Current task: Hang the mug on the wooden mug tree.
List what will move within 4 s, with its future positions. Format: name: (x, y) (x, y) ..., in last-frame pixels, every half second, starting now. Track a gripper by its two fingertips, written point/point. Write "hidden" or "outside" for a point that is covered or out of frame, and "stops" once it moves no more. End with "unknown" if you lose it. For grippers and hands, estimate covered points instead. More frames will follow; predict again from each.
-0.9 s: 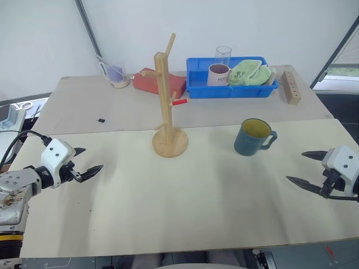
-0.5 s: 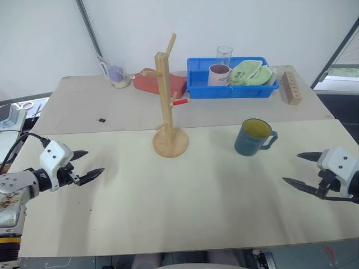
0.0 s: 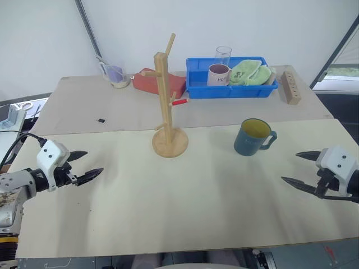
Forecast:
blue mug with yellow interior: (254, 137) (254, 137) (254, 137) (254, 137) (253, 137) (241, 137) (212, 126) (190, 118) (183, 119)
left gripper: (87, 152)/(104, 169) (142, 151)/(150, 176) (179, 151)/(182, 182) (181, 149)/(184, 181) (183, 148)/(186, 179) (175, 143)/(179, 174) (152, 135)/(161, 162) (140, 128)/(152, 153) (142, 119)/(154, 145)
right gripper: (296, 154)/(281, 177) (285, 157)/(268, 170) (274, 160)/(268, 154) (270, 155)/(265, 149) (267, 149)/(263, 145) (252, 136)/(249, 135) (217, 109)/(216, 111) (193, 90)/(192, 96) (189, 80)/(188, 102)

